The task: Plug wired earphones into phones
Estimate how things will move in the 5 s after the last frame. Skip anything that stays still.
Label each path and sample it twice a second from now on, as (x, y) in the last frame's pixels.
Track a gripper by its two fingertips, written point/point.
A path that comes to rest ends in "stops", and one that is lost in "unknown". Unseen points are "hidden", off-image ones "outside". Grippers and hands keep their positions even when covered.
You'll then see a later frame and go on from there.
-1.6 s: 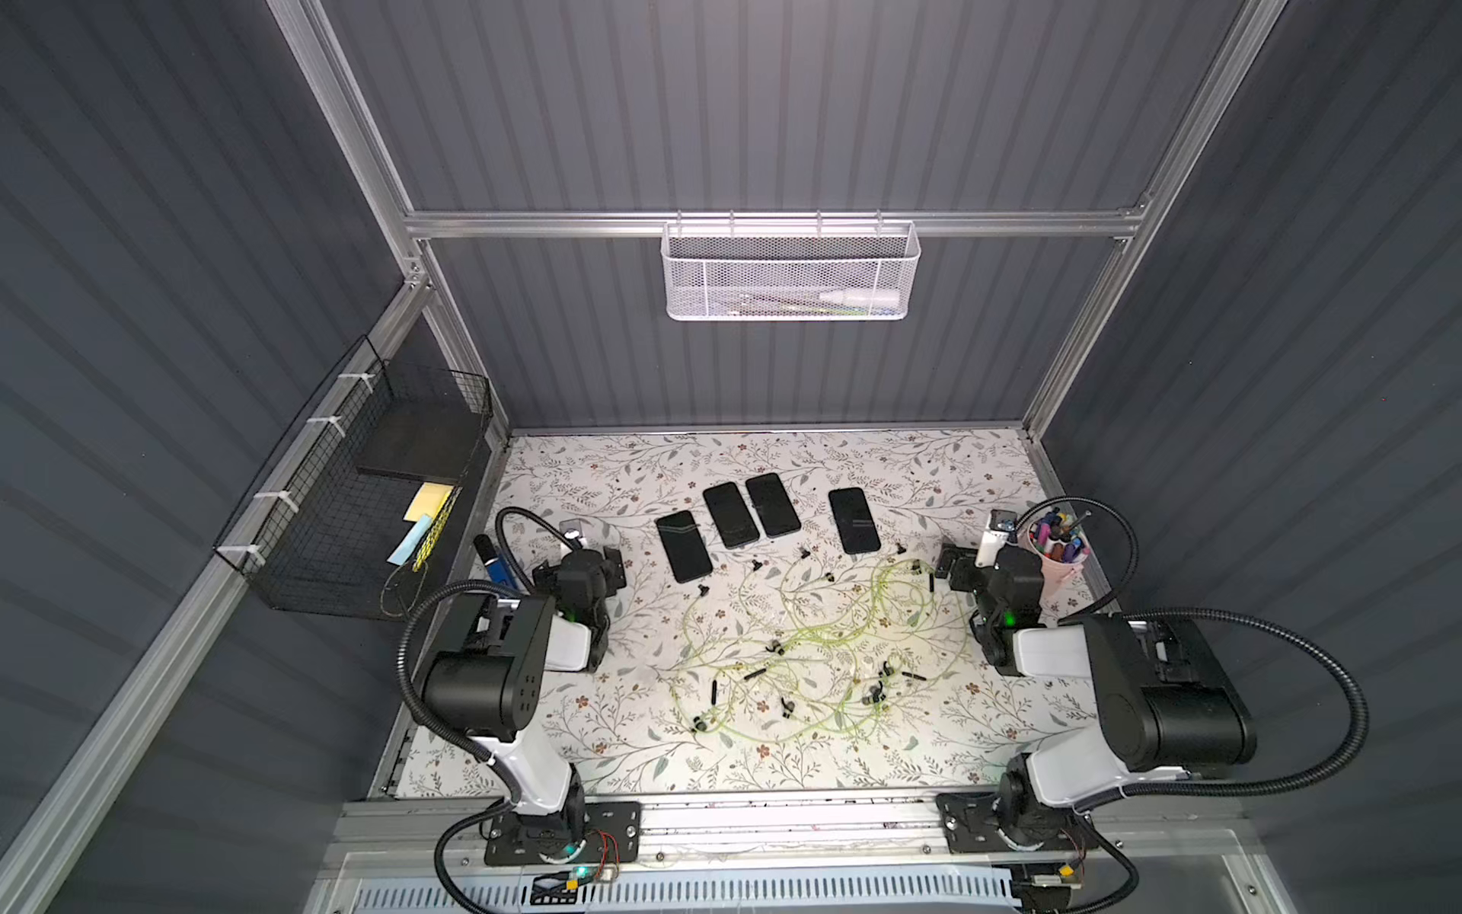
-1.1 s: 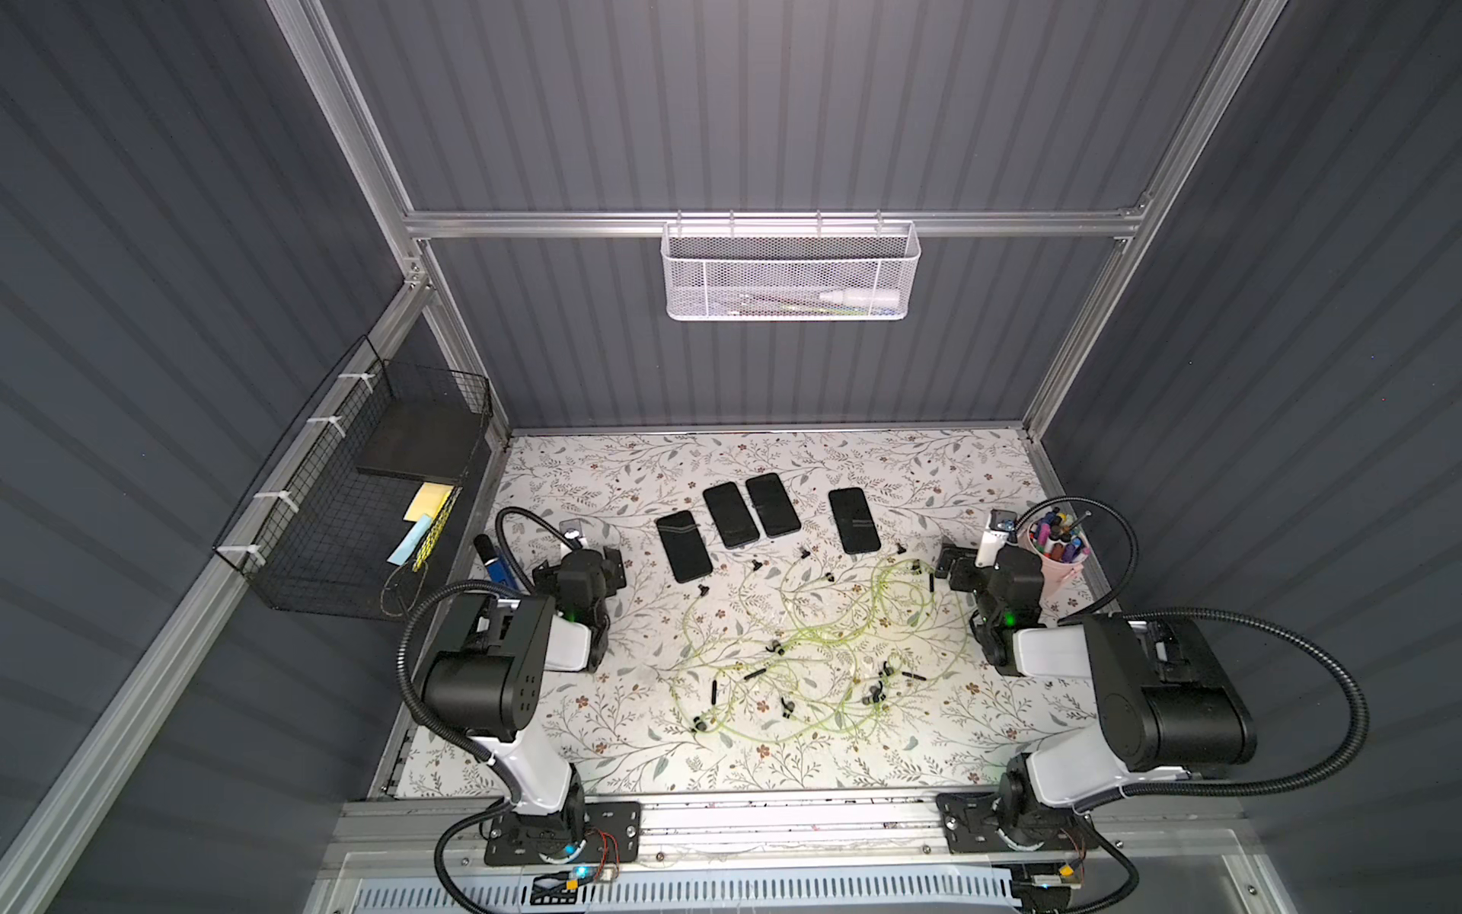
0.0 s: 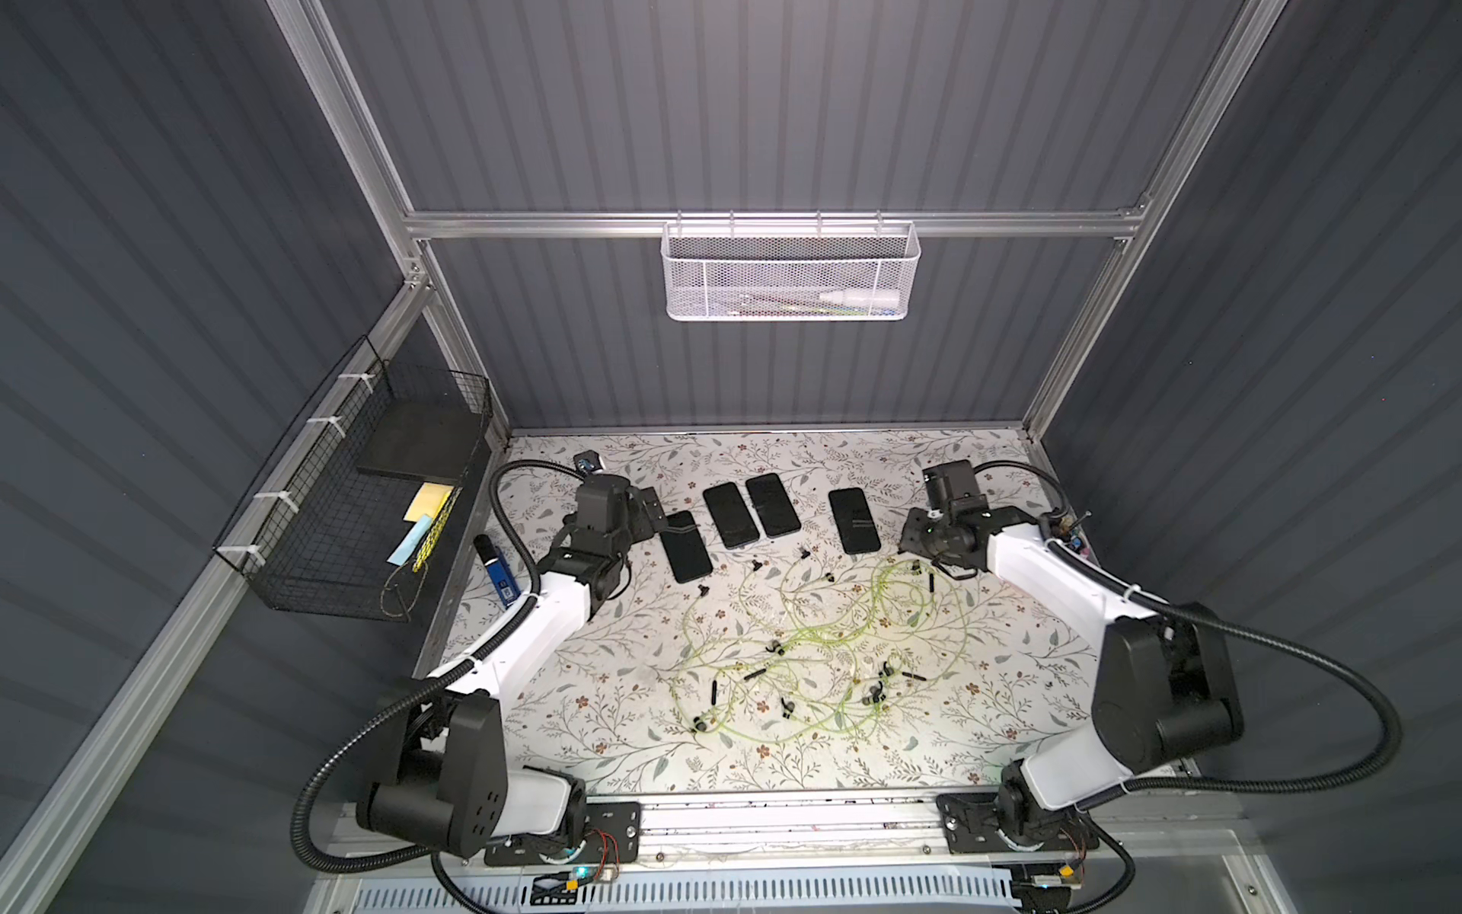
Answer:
robot's left gripper: (595, 514)/(649, 496) (611, 526)/(661, 507) (618, 518)/(668, 500) (619, 519)/(668, 502) (624, 520)/(673, 503) (625, 523)/(674, 507) (647, 515)/(689, 494) (760, 543)/(779, 527) (790, 557)/(801, 547) (798, 559)/(808, 547) (804, 558)/(807, 555)
robot's right gripper: (908, 528)/(926, 534) (885, 538)/(896, 542) (882, 535)/(897, 542) (884, 537)/(903, 546) (888, 544)/(902, 550) (893, 550)/(896, 551) (884, 547)/(884, 547) (838, 561)/(839, 561) (821, 566)/(822, 565) stops

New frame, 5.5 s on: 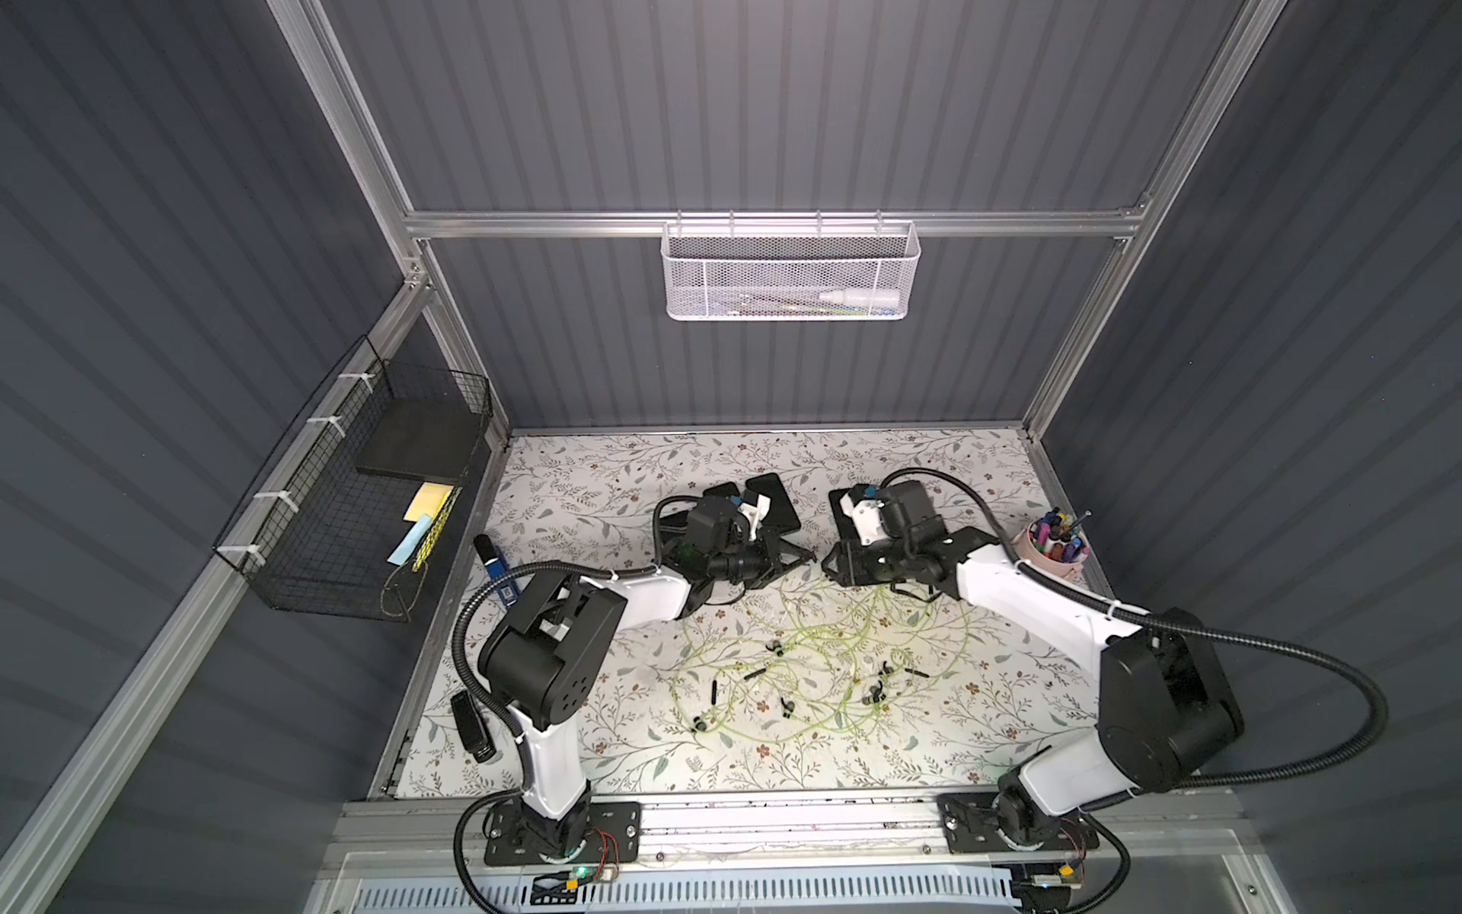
black smartphone: (854, 519) (854, 519) (854, 519) (854, 519) (854, 519) (854, 519) (847, 521) (833, 525) (828, 526) stops
robot's left gripper: (807, 555)/(807, 554) (814, 544)/(814, 544) (818, 543)/(818, 542) (820, 541)/(820, 540) (808, 514)/(827, 500) (817, 514)/(848, 500) (809, 509)/(852, 492) (807, 517)/(852, 507) (801, 519)/(842, 518) (799, 520)/(835, 519) (779, 525)/(828, 522)
robot's right gripper: (822, 564)/(843, 561) (830, 555)/(836, 559) (823, 545)/(825, 547) (824, 544)/(824, 545) (862, 530)/(863, 530) (898, 523)/(899, 524) (880, 515)/(881, 515) (847, 527)/(847, 528) (872, 551)/(872, 551) (867, 542)/(877, 546) (848, 530)/(860, 532)

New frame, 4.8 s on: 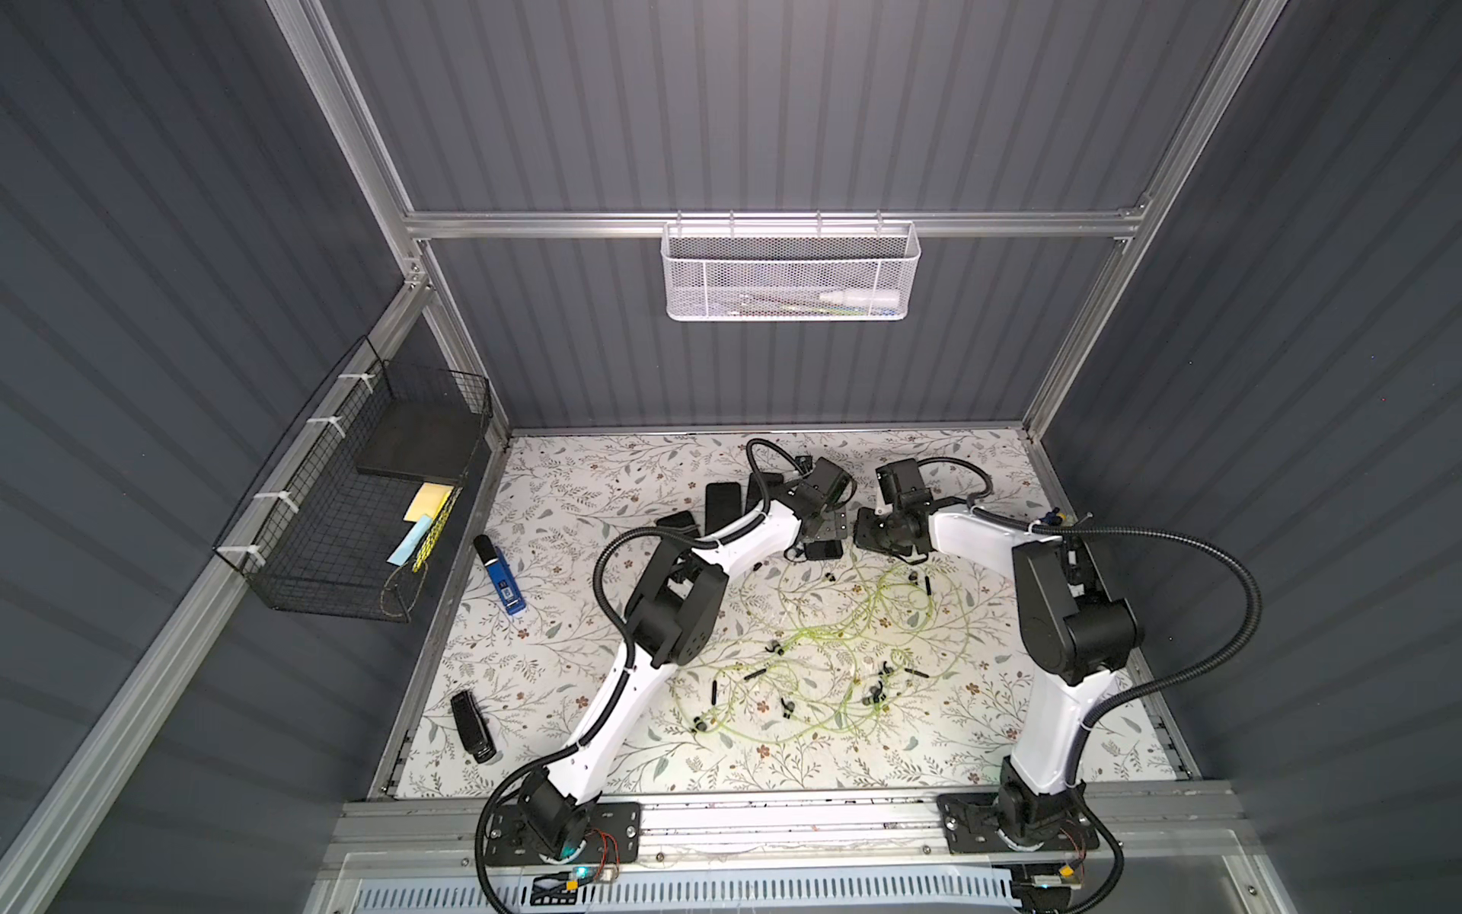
robot's left gripper: (782, 523)/(830, 520) (770, 512)/(819, 505) (806, 532)/(836, 516) (839, 532)/(853, 522) (849, 532)/(855, 527) (854, 529)/(855, 529) stops

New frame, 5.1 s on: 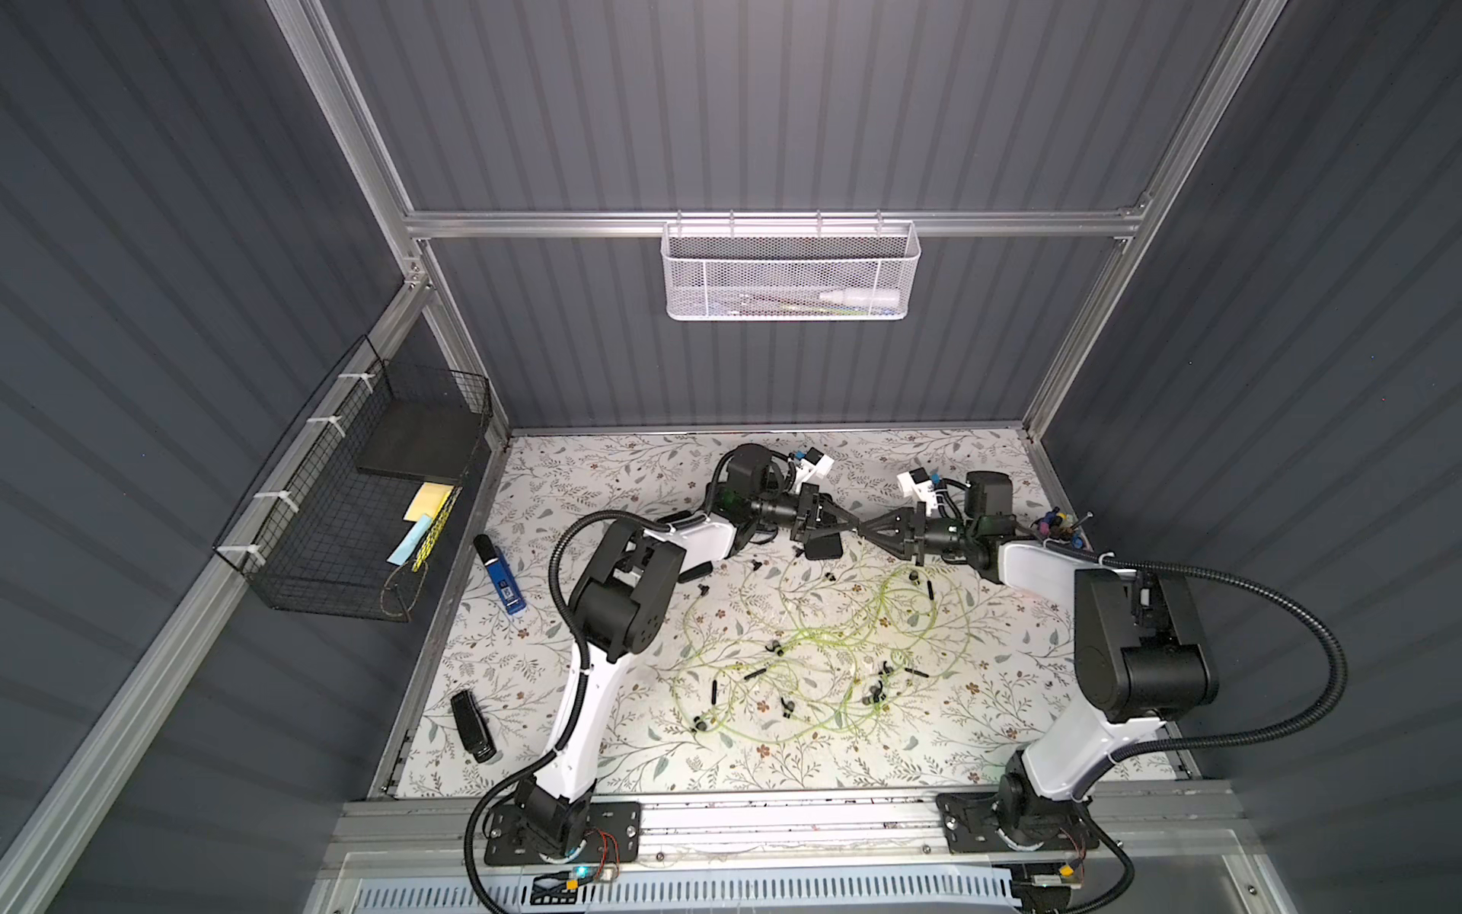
robot's left gripper: (859, 524)/(859, 524) (859, 527)/(859, 526) (808, 496)/(838, 479) (798, 517)/(844, 512) (795, 530)/(840, 532) (794, 532)/(831, 537) (783, 543)/(820, 556) stops
robot's right gripper: (860, 530)/(860, 533) (860, 534)/(860, 535) (874, 542)/(875, 543) (880, 571)/(881, 572) (880, 581)/(882, 582) stops

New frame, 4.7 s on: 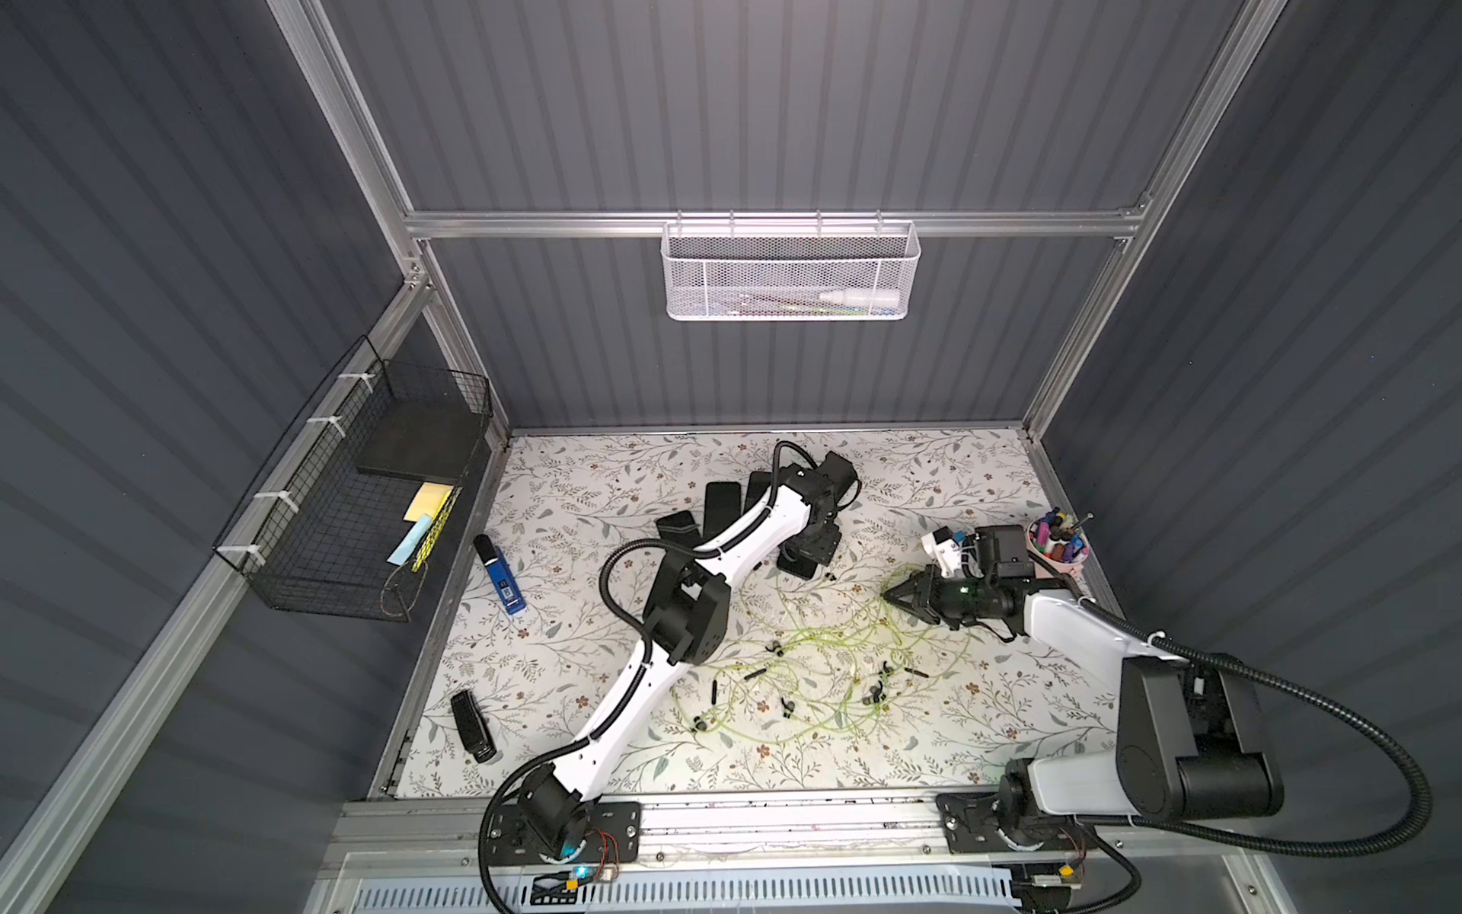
black smartphone: (809, 546) (784, 535) (759, 523) (744, 520) stops
green wired earphones: (868, 638) (861, 637) (854, 636) (848, 634) stops
robot's left gripper: (785, 548)/(819, 563) (788, 552)/(824, 558) (751, 512)/(782, 491) (741, 554)/(750, 514) (738, 558)/(741, 516) (738, 551)/(744, 510) stops
robot's right gripper: (887, 593)/(888, 594) (883, 578)/(885, 579) (847, 572)/(848, 573) (804, 558)/(805, 557) (787, 552)/(789, 551) (778, 543)/(780, 542) (773, 547)/(774, 546) (771, 543)/(773, 542) stops

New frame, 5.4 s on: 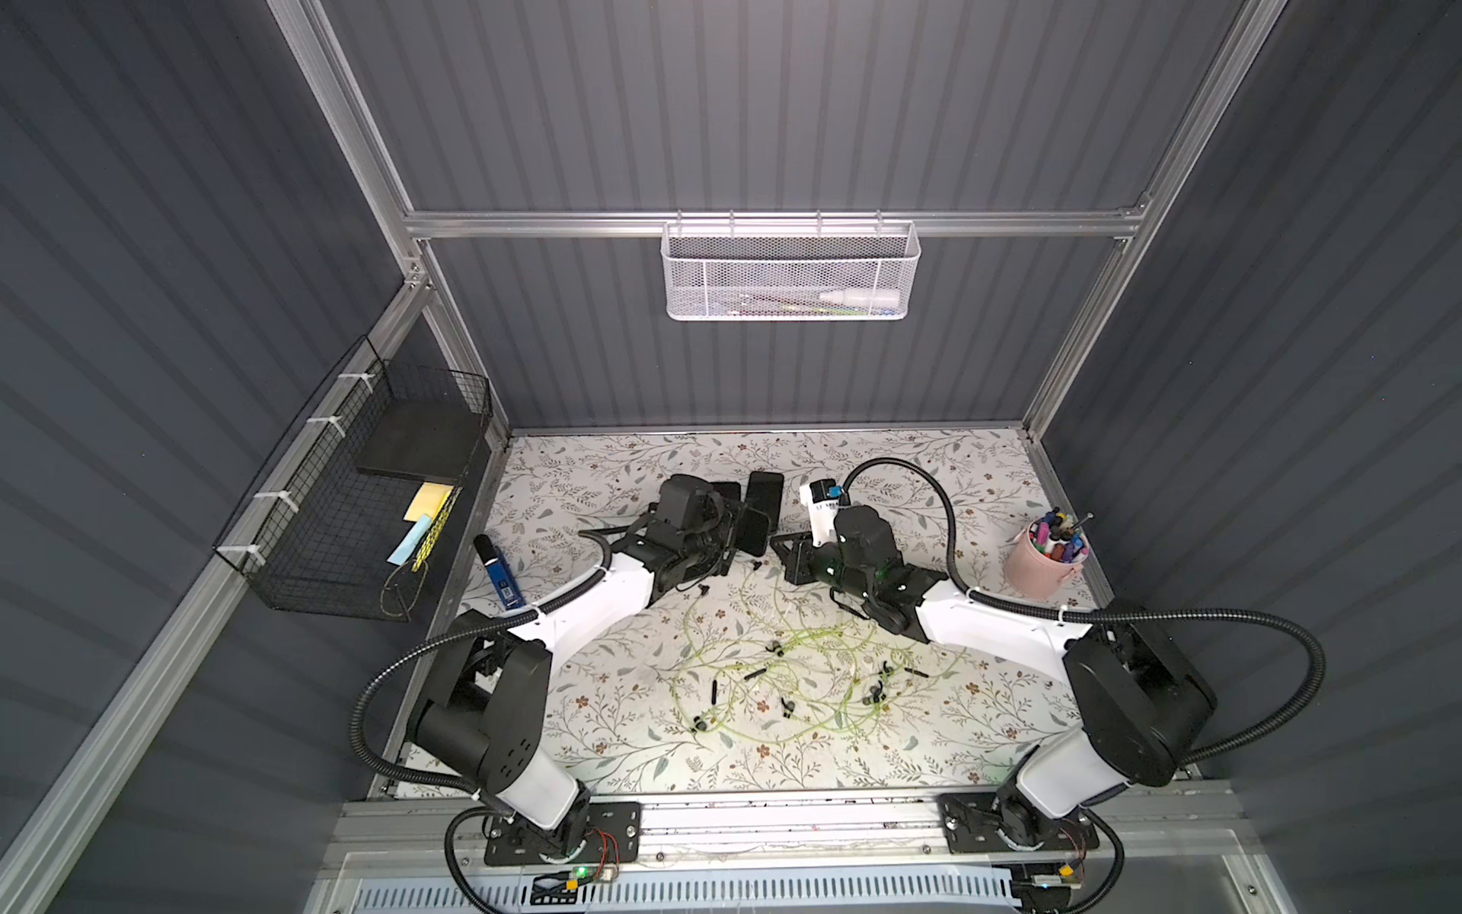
black smartphone: (747, 530) (749, 532) (756, 535) (769, 528) (780, 522) (781, 523) (823, 510) (848, 505) stops
robot's left gripper: (737, 547)/(746, 508) (743, 548)/(752, 509) (747, 546)/(765, 510) (757, 543)/(782, 514) (770, 531)/(796, 503) (773, 533)/(800, 506) (758, 519)/(795, 485) (727, 504)/(766, 473) (714, 517)/(753, 486) (708, 520)/(748, 494) (670, 525)/(705, 500)
robot's right gripper: (772, 540)/(774, 540) (771, 542)/(773, 541) (789, 544)/(813, 539) (797, 537)/(811, 538) (791, 531)/(800, 533) (798, 525)/(799, 525) (832, 518)/(833, 519) (858, 506)/(860, 507) (861, 510)/(876, 522) (851, 515)/(873, 522) (768, 566)/(786, 565)

